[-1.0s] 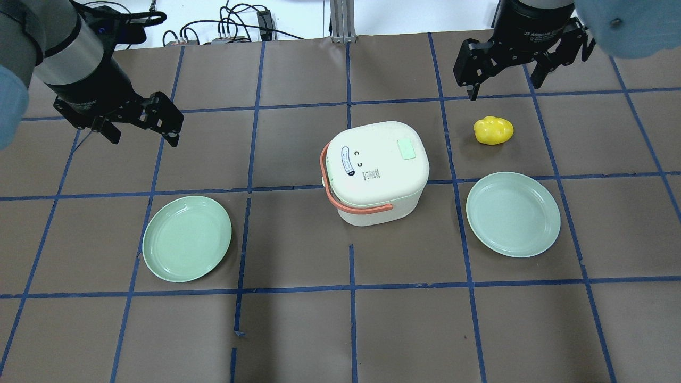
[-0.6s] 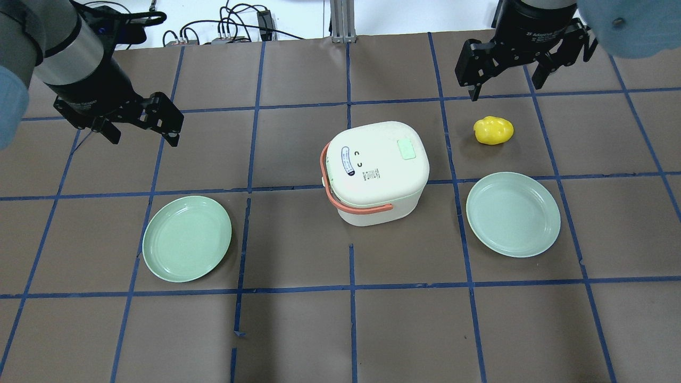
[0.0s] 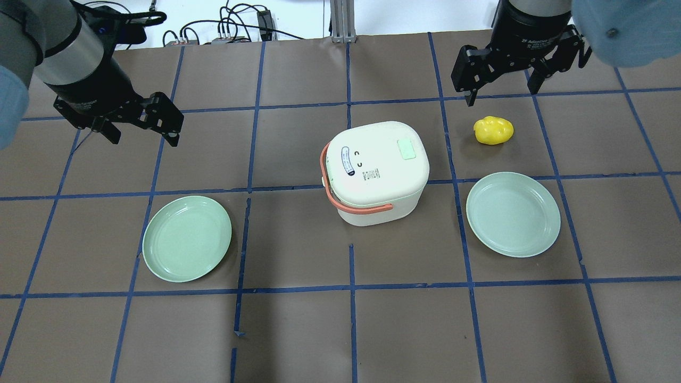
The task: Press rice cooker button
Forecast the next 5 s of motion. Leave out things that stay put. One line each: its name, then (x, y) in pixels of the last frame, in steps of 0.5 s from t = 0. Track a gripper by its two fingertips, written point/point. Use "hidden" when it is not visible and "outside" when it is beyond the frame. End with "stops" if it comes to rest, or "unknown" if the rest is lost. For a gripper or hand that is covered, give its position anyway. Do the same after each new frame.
robot's right gripper: (471, 101)/(529, 91) (469, 103)/(527, 94) (447, 108)/(499, 103) (429, 140)/(440, 139) (414, 154)/(415, 154) (409, 150)/(410, 150) (407, 150)/(408, 150) (406, 151)/(407, 151) (405, 151)/(407, 151) (405, 151)/(407, 151) (403, 135)/(418, 134)

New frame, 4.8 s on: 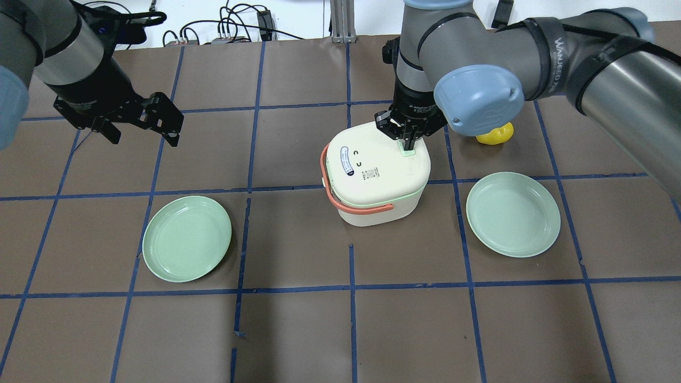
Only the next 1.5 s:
robot's right gripper: (405, 145)/(409, 145) (406, 119)/(441, 116) (427, 95)/(483, 93) (442, 95)/(499, 91)

